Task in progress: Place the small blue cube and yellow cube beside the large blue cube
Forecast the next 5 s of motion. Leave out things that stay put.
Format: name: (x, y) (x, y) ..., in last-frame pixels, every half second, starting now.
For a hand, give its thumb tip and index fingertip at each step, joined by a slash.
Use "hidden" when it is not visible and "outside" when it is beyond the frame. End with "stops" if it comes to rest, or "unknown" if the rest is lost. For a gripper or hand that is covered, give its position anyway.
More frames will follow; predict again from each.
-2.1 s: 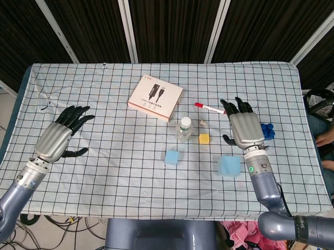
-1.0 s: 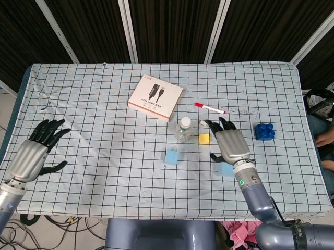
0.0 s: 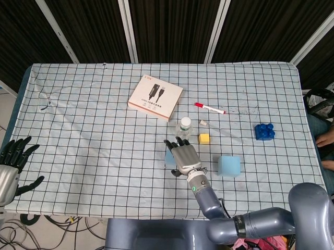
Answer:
small blue cube: (172, 158) (172, 158) (172, 158) (171, 158) (172, 161) (185, 163) (199, 163) (207, 163) (209, 166) stops
right robot hand: (172, 170)/(164, 141) (172, 169)/(166, 140) (170, 167)/(165, 140) (166, 166)/(163, 141) (168, 169)/(162, 146) (182, 170)/(175, 147) (194, 170)/(188, 146) (202, 169)/(197, 146) (204, 172)/(198, 149) (206, 173)/(199, 151) (208, 173)/(201, 151)

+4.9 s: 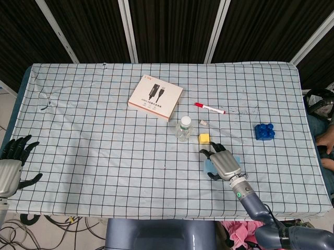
left robot hand: (42, 174)/(39, 142) (42, 174)/(39, 142) (41, 173)/(38, 142) (41, 173)/(38, 142) (41, 173)/(37, 142) (40, 173)/(37, 142) (39, 172)/(35, 141) stops
right robot hand: (208, 173)/(200, 151) (209, 171)/(202, 150) (211, 172)/(204, 151) (212, 173)/(205, 152) (210, 171)/(203, 148) (204, 156)/(198, 132) (202, 143)/(197, 120) (202, 144)/(197, 122) stops

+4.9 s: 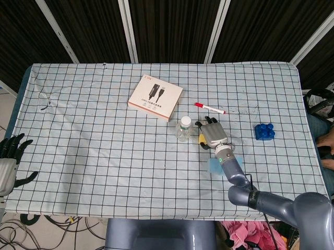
yellow cube: (204, 139) (201, 139) (202, 146) (205, 154) (202, 159) (201, 163) (201, 164) (203, 165) stops
right robot hand: (200, 143)/(196, 123) (198, 142)/(194, 122) (199, 151)/(194, 129) (202, 159)/(197, 137) (199, 163)/(194, 141) (197, 167)/(191, 146) (198, 168)/(191, 147) (199, 169)/(193, 149) (201, 170)/(195, 149) stops

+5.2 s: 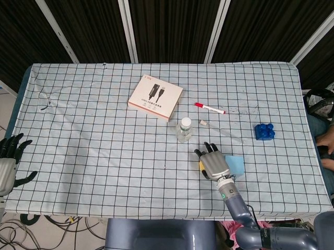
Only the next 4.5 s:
right robot hand: (202, 170)/(195, 151) (201, 171)/(194, 151) (199, 171)/(191, 151) (197, 173)/(189, 153) (197, 177)/(186, 158) (199, 177)/(189, 159) (201, 177)/(191, 158) (201, 176)/(191, 157) (202, 174)/(194, 152) (220, 161)/(216, 134)

